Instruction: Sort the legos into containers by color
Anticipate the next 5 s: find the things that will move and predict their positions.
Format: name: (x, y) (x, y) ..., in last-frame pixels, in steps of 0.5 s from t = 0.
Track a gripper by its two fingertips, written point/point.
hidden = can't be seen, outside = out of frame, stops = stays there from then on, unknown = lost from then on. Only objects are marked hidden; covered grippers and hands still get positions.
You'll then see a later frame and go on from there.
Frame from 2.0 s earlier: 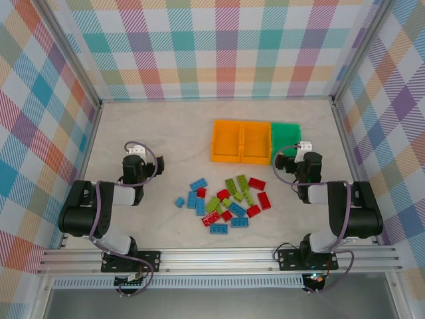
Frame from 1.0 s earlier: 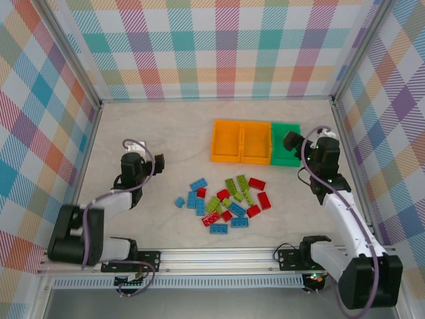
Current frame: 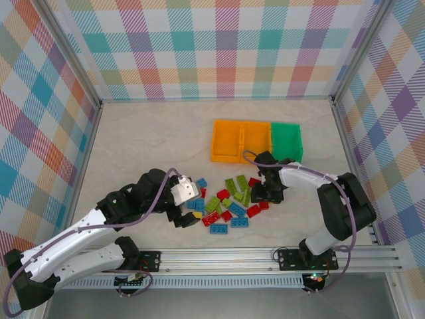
long red brick: (263, 201) hidden (284, 148) stops
small blue brick: hidden (179, 202) (179, 202) (179, 202) hidden hidden hidden hidden hidden (226, 134) (226, 134)
robot's left gripper: (191, 187)/(200, 213) (184, 184)/(195, 210) (178, 183)/(191, 207) (161, 167)/(186, 179) (155, 207)/(176, 197) (169, 207)/(184, 198) (175, 202)/(180, 198) (216, 136)/(222, 133) (221, 135)/(234, 133) (201, 135)/(214, 140) (175, 188)/(186, 204)
robot's right gripper: (256, 201)/(268, 202) (274, 158)/(280, 159) (283, 137)/(293, 140) (257, 131)/(273, 134) (214, 187)/(231, 184) (213, 187)/(232, 185) (215, 186)/(235, 184) (237, 178)/(260, 177) (244, 178)/(268, 177) (237, 183)/(255, 180) (238, 178)/(248, 175)

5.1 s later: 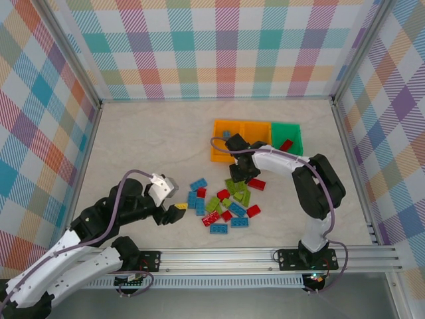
long lime green brick: (240, 184) (242, 177) (255, 145) hidden hidden (258, 140) stops
long blue brick: (198, 184) (198, 184) (198, 184) (198, 184) (198, 184) (198, 184) (197, 184) (194, 186) (187, 186) (197, 166) (218, 147)
robot's left gripper: (176, 188)/(187, 204) (177, 187)/(189, 203) (176, 187)/(191, 209) (168, 184)/(185, 204) (160, 182)/(184, 188) (184, 179)/(207, 181) (189, 179)/(206, 183) (188, 181)/(202, 185) (184, 178)/(193, 180) (184, 168)/(191, 168) (226, 125)/(233, 125)
robot's right gripper: (237, 178)/(246, 175) (236, 180)/(240, 178) (250, 142)/(253, 142) (252, 131)/(261, 132) (228, 145)/(244, 142) (226, 179)/(243, 172) (230, 179)/(248, 172) (230, 179)/(249, 173) (232, 187)/(251, 182) (229, 190)/(247, 185) (235, 181)/(255, 178)

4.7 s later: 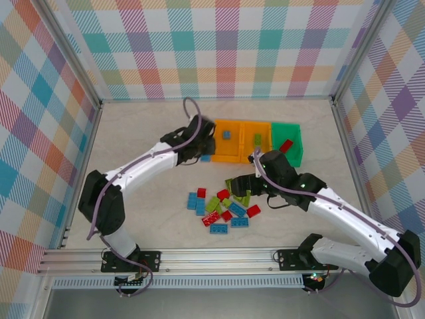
long blue brick: (207, 154) (225, 142) stops
long red brick: hidden hidden hidden (257, 183) hidden hidden (283, 146) hidden hidden (286, 145) (286, 145)
robot's left gripper: (203, 145)/(210, 144) (224, 131)/(234, 131) (215, 126)/(231, 129) (182, 166)/(199, 191) (189, 190)/(194, 219) (187, 193)/(190, 222) (186, 193)/(190, 222) (186, 192)/(191, 221) (185, 183)/(195, 210) stops
robot's right gripper: (232, 185)/(251, 181) (237, 182)/(257, 179) (240, 184)/(262, 182) (246, 185)/(269, 187) (250, 184)/(265, 188) (262, 161)/(275, 167) (284, 138)/(296, 148) (274, 127)/(290, 139) (227, 182)/(245, 179) (225, 184)/(238, 181) (230, 183)/(237, 181)

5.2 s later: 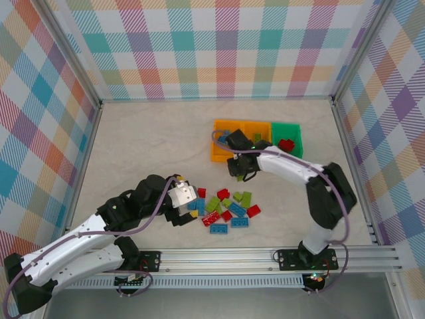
long lime green brick: (238, 173) (258, 135) (254, 144) stops
long blue brick: (192, 201) (192, 201) (192, 201) (192, 201) (192, 201) (191, 202) hidden hidden hidden (222, 148) (222, 148)
robot's left gripper: (186, 183)/(196, 209) (180, 178)/(194, 201) (175, 173)/(192, 194) (178, 170)/(198, 171) (174, 199)/(190, 196) (184, 201)/(196, 199) (173, 206)/(184, 204) (179, 199)/(186, 198) (220, 134)/(227, 134) (217, 133)/(227, 133) (203, 151)/(216, 160)
robot's right gripper: (235, 169)/(241, 168) (255, 124)/(262, 125) (248, 127)/(259, 128) (239, 146)/(255, 146) (238, 170)/(254, 170) (236, 170)/(253, 170) (235, 169)/(252, 169) (224, 183)/(239, 181) (232, 184)/(248, 182) (235, 184)/(253, 181) (235, 193)/(249, 192)

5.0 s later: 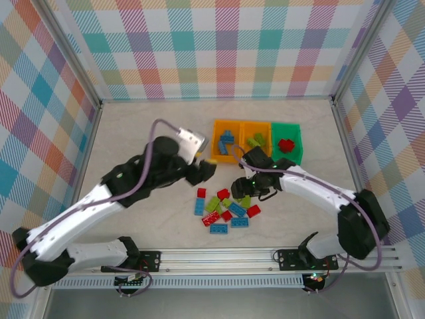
small lime green brick: (238, 197) hidden hidden hidden hidden (248, 136) stops
rounded red brick: (223, 194) (223, 194) (223, 194) (223, 194) (223, 194) (223, 194) hidden hidden hidden (284, 144) (280, 138)
robot's left gripper: (202, 151)/(215, 162) (188, 198)/(196, 224) (190, 196)/(196, 225) (178, 189)/(188, 216) (177, 188)/(188, 214) (172, 177)/(194, 192) (167, 182)/(191, 190) (184, 194)/(202, 209) (204, 199)/(215, 222) (196, 185)/(214, 204) (199, 182)/(220, 194)
robot's right gripper: (235, 194)/(248, 192) (233, 197)/(242, 194) (238, 195)/(242, 193) (254, 141)/(259, 141) (251, 131)/(262, 131) (233, 169)/(250, 167) (219, 197)/(236, 192) (221, 195)/(230, 192) (238, 166)/(247, 165) (284, 134)/(293, 139) (274, 128)/(287, 136)

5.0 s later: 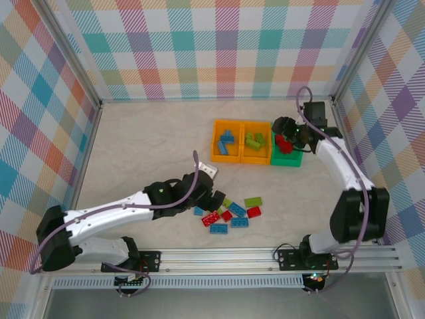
long blue brick: (237, 209) (237, 209) (237, 209) (237, 209) (237, 209) (237, 209) (237, 209) hidden hidden hidden (224, 140)
robot's left gripper: (199, 182)/(219, 194) (207, 195)/(220, 201) (208, 200)/(218, 204) (212, 199)/(218, 202) (247, 158)/(253, 161) (250, 136)/(261, 140) (228, 137)/(241, 146) (187, 179)/(199, 208) (189, 193)/(197, 221) (184, 190)/(193, 219) (179, 189)/(190, 217)
robot's right gripper: (275, 128)/(288, 136) (254, 164)/(269, 170) (250, 166)/(265, 172) (248, 166)/(264, 172) (259, 172)/(276, 178) (265, 175)/(283, 182) (253, 189)/(269, 191) (233, 213)/(244, 208) (235, 214)/(244, 209) (237, 207)/(242, 204) (224, 143)/(228, 142)

